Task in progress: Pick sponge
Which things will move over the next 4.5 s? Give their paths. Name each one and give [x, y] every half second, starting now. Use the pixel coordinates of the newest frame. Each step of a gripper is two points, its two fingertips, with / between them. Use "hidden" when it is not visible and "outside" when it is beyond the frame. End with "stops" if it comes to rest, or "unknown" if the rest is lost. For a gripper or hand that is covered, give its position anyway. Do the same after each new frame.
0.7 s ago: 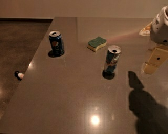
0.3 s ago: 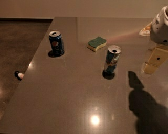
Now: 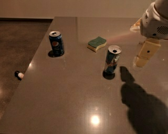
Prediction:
green and yellow sponge: [97, 44] [97, 44] [97, 44] [97, 44] [97, 44] [97, 44] [97, 44] [97, 44] [95, 39] [91, 32]
robot gripper: [137, 68]/[131, 29] [119, 52]/[115, 20] [106, 44]/[103, 16] [98, 42]/[95, 17] [95, 47]/[90, 25] [99, 49]/[93, 30] [101, 49]/[95, 34] [100, 48]/[96, 39] [98, 44]/[95, 36] [95, 37]/[91, 29]

